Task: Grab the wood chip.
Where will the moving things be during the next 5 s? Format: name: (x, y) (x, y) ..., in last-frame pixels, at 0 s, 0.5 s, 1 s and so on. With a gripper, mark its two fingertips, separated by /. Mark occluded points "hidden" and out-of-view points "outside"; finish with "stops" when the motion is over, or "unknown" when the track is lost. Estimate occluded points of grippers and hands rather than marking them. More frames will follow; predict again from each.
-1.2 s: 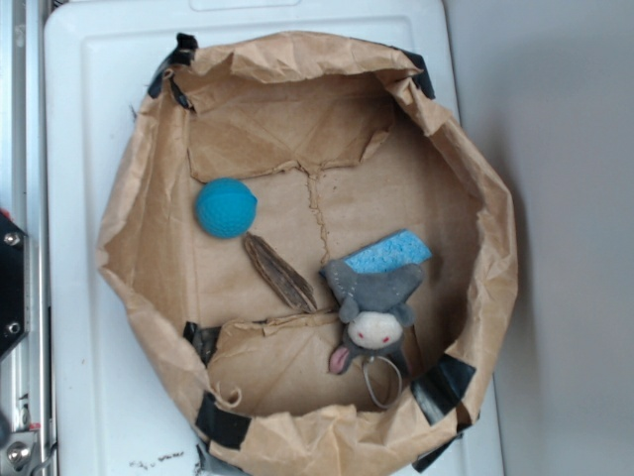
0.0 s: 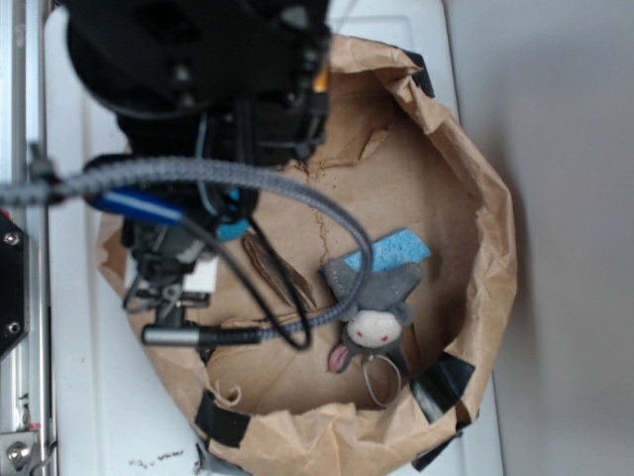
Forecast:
gray plush bunny: (372, 309) (372, 309) (372, 309) (372, 309) (382, 308) (397, 305) (386, 299) stops
blue sponge: (378, 259) (378, 259) (378, 259) (378, 259) (382, 258) (388, 254) (386, 247) stops
black robot gripper: (196, 169)/(279, 175) (201, 166)/(281, 182) (213, 178)/(281, 204) (277, 206)/(333, 231) (340, 222)/(392, 245) (356, 217)/(408, 240) (359, 162)/(417, 190) (318, 183)/(374, 213) (282, 238)/(333, 266) (286, 251)/(334, 276) (286, 251)/(336, 276)

